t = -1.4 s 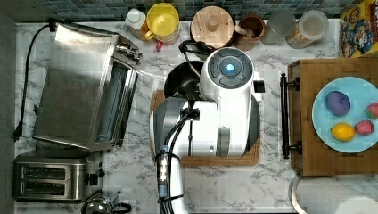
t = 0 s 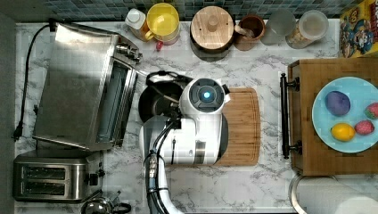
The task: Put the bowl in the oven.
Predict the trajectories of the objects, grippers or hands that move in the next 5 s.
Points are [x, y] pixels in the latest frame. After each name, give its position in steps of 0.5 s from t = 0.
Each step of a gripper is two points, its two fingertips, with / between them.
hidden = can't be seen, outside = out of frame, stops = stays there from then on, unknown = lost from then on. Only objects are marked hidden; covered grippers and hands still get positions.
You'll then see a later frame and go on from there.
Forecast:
black bowl: [162, 104] [150, 114] [136, 112] [123, 112] [119, 111] [117, 109] [115, 108] [111, 107] [111, 106] [110, 105] [107, 105]
gripper: [189, 115]/[184, 113] [177, 125]/[173, 124] [163, 115]/[158, 114] [149, 111]/[144, 110] [133, 107]/[128, 106] [130, 101]/[126, 100] [124, 105]/[120, 104] [125, 102]/[118, 99] [128, 100]/[114, 92] [125, 95]/[112, 87] [131, 88]/[114, 81]

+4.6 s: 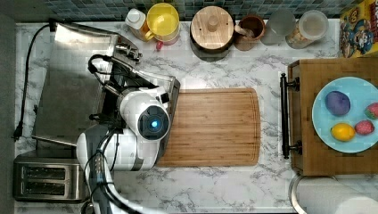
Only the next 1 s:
gripper: [125, 94]/[111, 86] [132, 87]/[114, 80] [137, 87]/[120, 79]

